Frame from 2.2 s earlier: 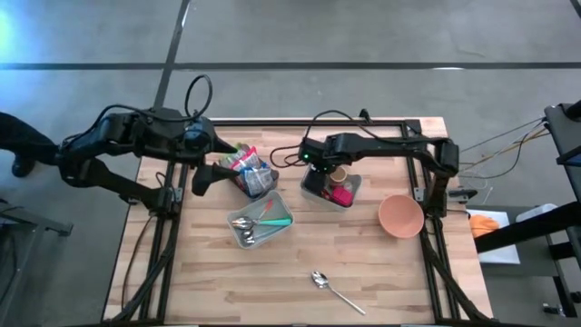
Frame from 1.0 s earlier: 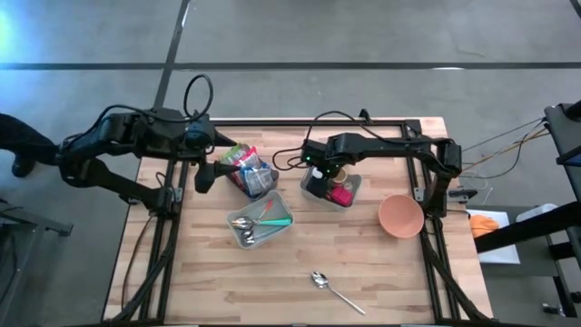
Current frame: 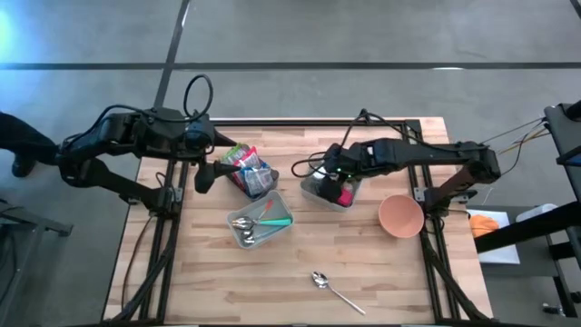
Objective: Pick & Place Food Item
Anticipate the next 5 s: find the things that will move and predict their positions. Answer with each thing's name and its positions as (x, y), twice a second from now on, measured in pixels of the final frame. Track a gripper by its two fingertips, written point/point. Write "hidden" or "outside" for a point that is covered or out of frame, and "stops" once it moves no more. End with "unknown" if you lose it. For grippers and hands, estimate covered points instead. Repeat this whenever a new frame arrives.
metal spoon: (336, 291) (336, 291) (336, 291) (336, 291) (335, 291) (336, 288) (338, 283) (330, 264) (300, 223) (273, 218) (265, 218)
robot's left gripper: (237, 144)/(240, 168) (237, 144)/(240, 168) (237, 144)/(240, 168) (237, 144)/(240, 168) (237, 144)/(240, 168) (237, 144)/(240, 168) (237, 144)/(240, 167) (235, 155)/(239, 174) (219, 169)/(223, 188) stops
robot's right gripper: (324, 182)/(336, 168) (329, 230)/(340, 213) (333, 282)/(342, 269) (329, 297)/(335, 285) (335, 299)/(341, 287) (339, 293)/(343, 286) (342, 287)/(343, 287) (333, 269)/(333, 269) (303, 229)/(303, 229) (266, 211)/(266, 211) (263, 218)/(263, 218)

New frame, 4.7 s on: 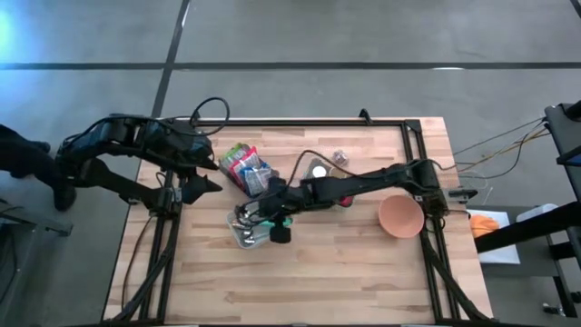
metal spoon: (262, 216) (271, 217) (278, 218) (283, 218) (287, 219) (290, 221) (291, 223) stops
gray bin of cutlery: (261, 220) (271, 220) (280, 220) (287, 221) (293, 222) stops
robot's left gripper: (218, 169)/(221, 189) (216, 169)/(219, 190) (214, 170)/(217, 190) (214, 170)/(217, 190) (214, 170)/(217, 190) (214, 170)/(217, 190) (214, 169)/(218, 189) (214, 152)/(218, 172) (215, 149)/(219, 170) (218, 158)/(220, 177) (224, 158)/(227, 177)
robot's right gripper: (261, 216)/(260, 216) (269, 219)/(269, 219) (282, 220)/(282, 220) (287, 222)/(287, 222) (294, 224)/(294, 224) (295, 226)/(295, 224) (293, 230)/(294, 218) (290, 217)/(294, 203) (299, 202)/(304, 185) (337, 192)/(339, 180) (342, 165)/(349, 154)

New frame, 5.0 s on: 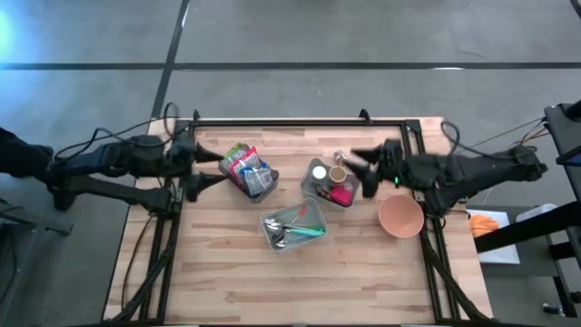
small glass shaker: (340, 158) (340, 158) (340, 158) (340, 158) (340, 158) (340, 158) (340, 154) (343, 143) (326, 160) (314, 163) (311, 163)
robot's left gripper: (224, 158)/(227, 177) (235, 150)/(240, 163) (236, 149)/(242, 159) (242, 144)/(247, 154) (253, 147)/(256, 156) (254, 149)/(257, 156) (260, 148)/(263, 151) (282, 138)/(282, 133) (297, 158)/(302, 150) (300, 173)/(308, 166) (301, 180)/(310, 173)
robot's right gripper: (342, 165)/(349, 154) (345, 124)/(357, 123) (342, 143)/(354, 137) (343, 152)/(354, 146) (339, 157)/(350, 151) (337, 165)/(346, 160) (339, 159)/(346, 154) (340, 153)/(346, 146) (326, 171)/(329, 162) (312, 180)/(315, 170) (307, 184)/(309, 174)

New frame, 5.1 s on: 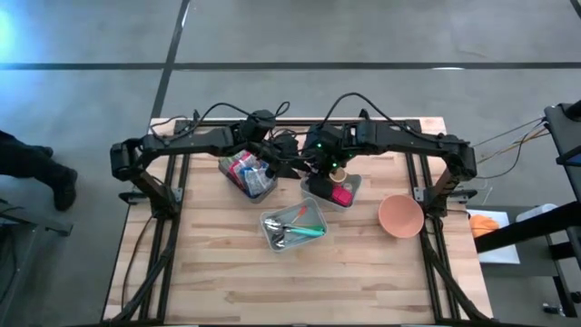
small glass shaker: (310, 163) (311, 164) (310, 166) (305, 167) (303, 168) (305, 172) (306, 179) (302, 185) (296, 187) (292, 187) (288, 188)
gray bin of condiments: (330, 185) (330, 185) (330, 185) (330, 185) (330, 185) (330, 185) (330, 185) (325, 184) (316, 182) (308, 181) (301, 181)
white-capped bottle: hidden hidden hidden (319, 174) (319, 174) (319, 174) (319, 174) (314, 173) (305, 171) hidden hidden
robot's left gripper: (301, 180)/(310, 173) (305, 176)/(309, 173) (305, 178)/(309, 175) (303, 178)/(306, 178) (298, 164)/(302, 169) (297, 167)/(299, 175) (300, 177)/(301, 186) (300, 176)/(301, 186) (294, 175)/(293, 184) (287, 177)/(286, 186) (283, 181)/(282, 190)
robot's right gripper: (307, 184)/(309, 174) (308, 184)/(310, 174) (308, 184)/(310, 173) (314, 184)/(319, 166) (343, 180)/(350, 165) (364, 178)/(364, 178) (365, 186)/(365, 186) (356, 185)/(356, 185) (345, 176)/(346, 176) (333, 181)/(333, 181) (327, 176)/(327, 176)

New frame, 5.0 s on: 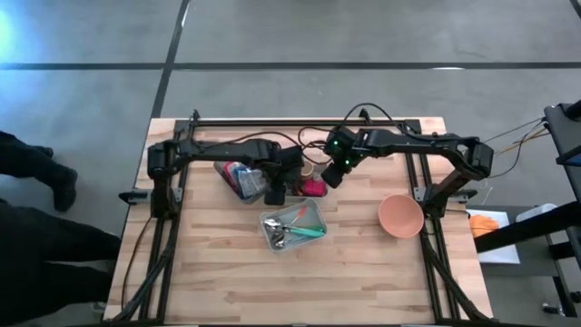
robot's left gripper: (283, 181)/(282, 190) (283, 186)/(281, 194) (284, 184)/(283, 195) (284, 184)/(283, 195) (283, 179)/(282, 191) (279, 169)/(280, 182) (247, 163)/(251, 173) (231, 178)/(232, 189) (228, 184)/(229, 194) stops
robot's right gripper: (327, 176)/(327, 176) (329, 177)/(329, 177) (330, 178)/(330, 178) (330, 178)/(330, 178) (331, 174)/(331, 174) (341, 156)/(341, 156) (357, 145)/(357, 145) (359, 173)/(359, 173) (366, 184)/(366, 184) (367, 186)/(367, 186) (367, 191)/(367, 191)

